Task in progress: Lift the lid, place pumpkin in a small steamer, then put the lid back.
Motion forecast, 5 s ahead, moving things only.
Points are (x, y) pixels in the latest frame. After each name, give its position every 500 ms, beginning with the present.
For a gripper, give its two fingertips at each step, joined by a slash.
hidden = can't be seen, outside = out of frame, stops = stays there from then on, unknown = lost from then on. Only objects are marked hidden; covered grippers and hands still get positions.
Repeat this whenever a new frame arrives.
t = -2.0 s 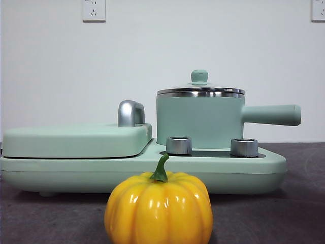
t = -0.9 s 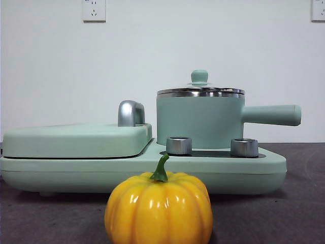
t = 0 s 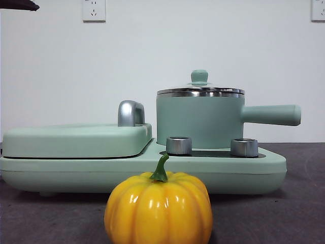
glass lid with green knob: (200, 85) (200, 85) (200, 85) (200, 85) (200, 85) (200, 85) (201, 84) (202, 47) (176, 31) hidden (94, 2)
left gripper: (39, 8)/(56, 0) (64, 23)/(87, 0) (113, 37)/(146, 2) (158, 56)/(195, 35) (187, 82)/(225, 70) (197, 82)/(215, 78) (196, 82)/(210, 80) (193, 41)/(211, 38) (170, 25)/(185, 22) outside outside
right gripper: outside outside outside outside outside outside outside outside (271, 1)/(309, 10) (179, 37)/(239, 87) (116, 124)/(203, 150)

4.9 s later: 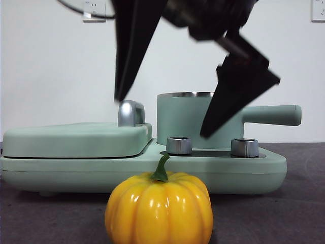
glass lid with green knob: (94, 0) (91, 7) (91, 7) (91, 7) (89, 7) (86, 7) stops
small yellow-orange pumpkin: (158, 210) (158, 210) (158, 210) (165, 206) (162, 79) (186, 42) (197, 75) (201, 104) hidden hidden hidden
right gripper: (118, 101)/(203, 137) (110, 182)/(203, 184) (106, 235)/(202, 211) (118, 231)/(205, 203) (119, 84)/(204, 85) (157, 42)/(215, 51) (174, 77)/(219, 80) (181, 107)/(219, 106) (179, 117)/(217, 114) (177, 124)/(217, 120) (177, 107)/(218, 106)

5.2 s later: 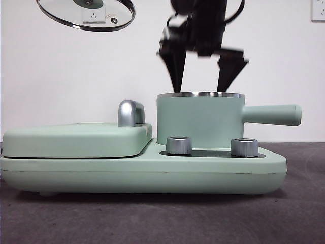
glass lid with green knob: (86, 7) (92, 5) (126, 5) (173, 30) (195, 63) (201, 81) (202, 82) (201, 84) stops
left gripper: outside outside outside (164, 24)/(181, 19) (186, 56)/(204, 53) (194, 77)/(209, 73) (195, 79)/(211, 76) (194, 82)/(209, 79) (190, 80)/(206, 76) (161, 37)/(198, 13) outside
right gripper: (177, 95)/(219, 97) (200, 14)/(245, 25) outside outside outside outside outside outside outside outside outside

